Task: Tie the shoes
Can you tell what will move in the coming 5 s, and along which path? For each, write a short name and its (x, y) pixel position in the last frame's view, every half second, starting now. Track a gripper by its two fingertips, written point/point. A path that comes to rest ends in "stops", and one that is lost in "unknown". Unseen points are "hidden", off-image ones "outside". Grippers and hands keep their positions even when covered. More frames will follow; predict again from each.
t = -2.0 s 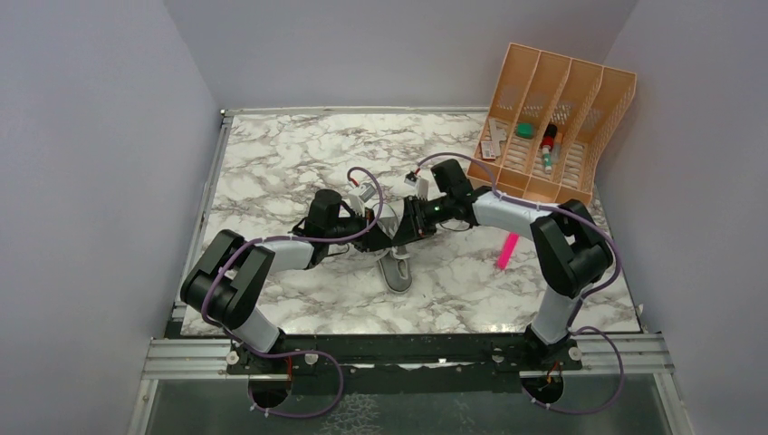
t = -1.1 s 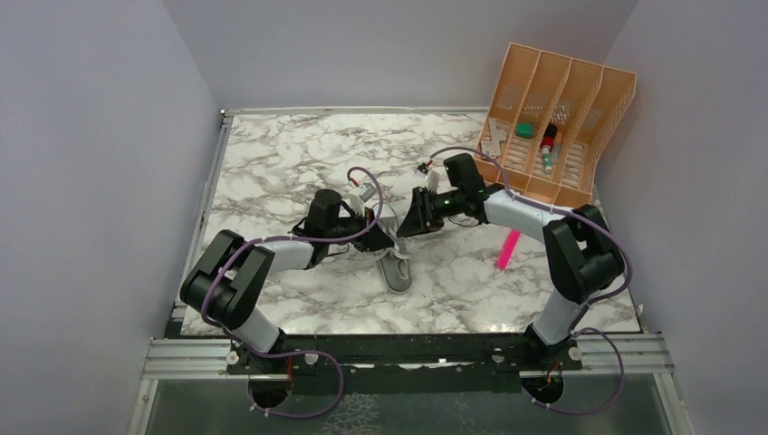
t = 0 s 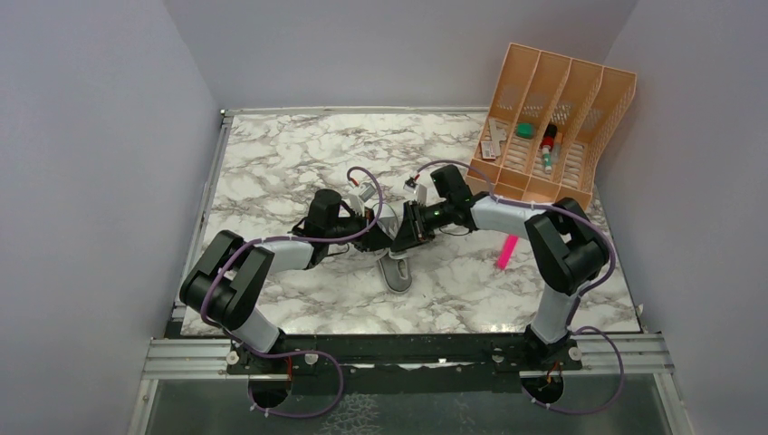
robot's left gripper: (394, 242)/(394, 242) (394, 242)/(394, 242) (389, 241)/(393, 242) (371, 241)/(385, 244) (377, 249)/(378, 249) (373, 259)/(373, 259) (369, 268)/(369, 268) stops

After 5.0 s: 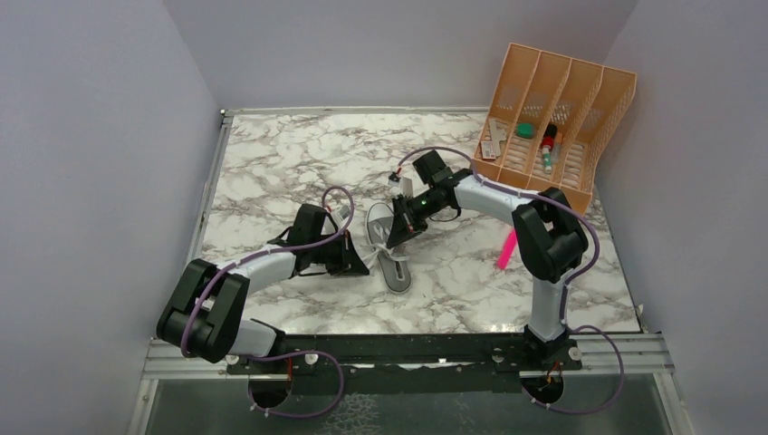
robot's right gripper: (388, 246)/(388, 246) (396, 240)/(396, 240) (407, 234)/(407, 234) (405, 225)/(412, 225) (385, 245)/(396, 242) (367, 250)/(380, 256) (370, 252)/(382, 261) (376, 259)/(377, 260) (378, 271)/(378, 271) (374, 284)/(374, 285) (358, 270)/(380, 273)

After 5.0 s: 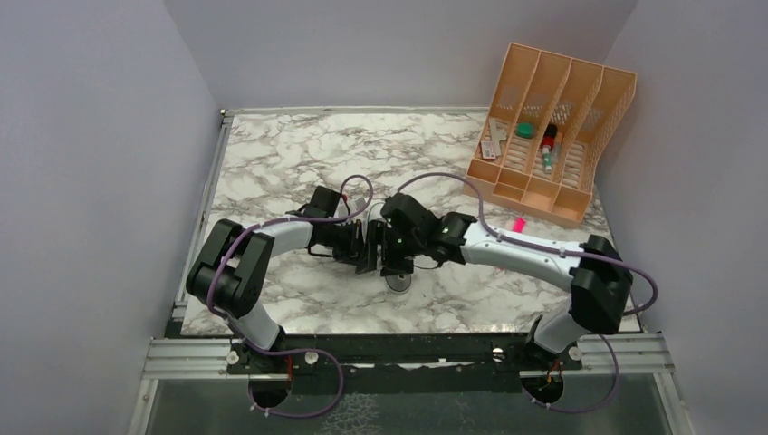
robot's left gripper: (372, 264)/(372, 264) (372, 265)/(372, 265) (374, 264)/(374, 264) (375, 265)/(375, 265) (375, 265)/(375, 265) (368, 276)/(368, 276) (361, 279)/(361, 279) (360, 277)/(360, 277) (356, 274)/(361, 273) (312, 234)/(345, 229) (254, 83)/(303, 90)
robot's right gripper: (359, 269)/(381, 272) (405, 229)/(417, 234) (399, 234)/(407, 238) (395, 234)/(401, 238) (391, 241)/(394, 243) (398, 239)/(398, 239) (403, 237)/(403, 237) (416, 237)/(416, 237) (419, 233)/(419, 234) (440, 186)/(465, 187) (525, 131)/(565, 122)

